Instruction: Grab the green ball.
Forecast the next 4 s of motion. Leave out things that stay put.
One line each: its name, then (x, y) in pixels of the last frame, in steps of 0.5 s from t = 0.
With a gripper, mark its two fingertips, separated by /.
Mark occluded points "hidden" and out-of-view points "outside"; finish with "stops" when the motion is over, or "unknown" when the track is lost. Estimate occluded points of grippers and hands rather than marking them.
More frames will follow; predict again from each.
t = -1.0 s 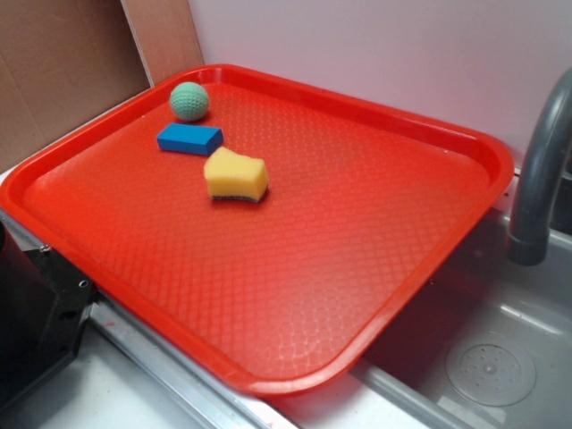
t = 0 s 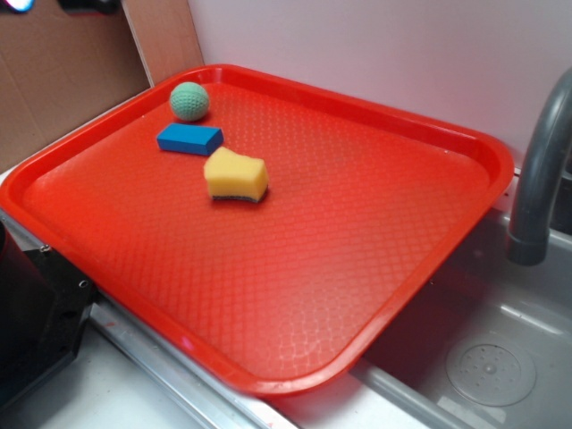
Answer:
green crocheted ball: (189, 102) (189, 102) (189, 102) (189, 102) (189, 102) (193, 103) (181, 100) (169, 41) (165, 15)
robot's right gripper: (31, 14)/(101, 13) (68, 58)/(141, 37) (125, 84)/(187, 60) (156, 89)/(213, 70) (161, 104)/(214, 88) (175, 112)/(209, 103) (172, 100)/(199, 95) (170, 43)/(200, 42) (158, 29)/(186, 30)

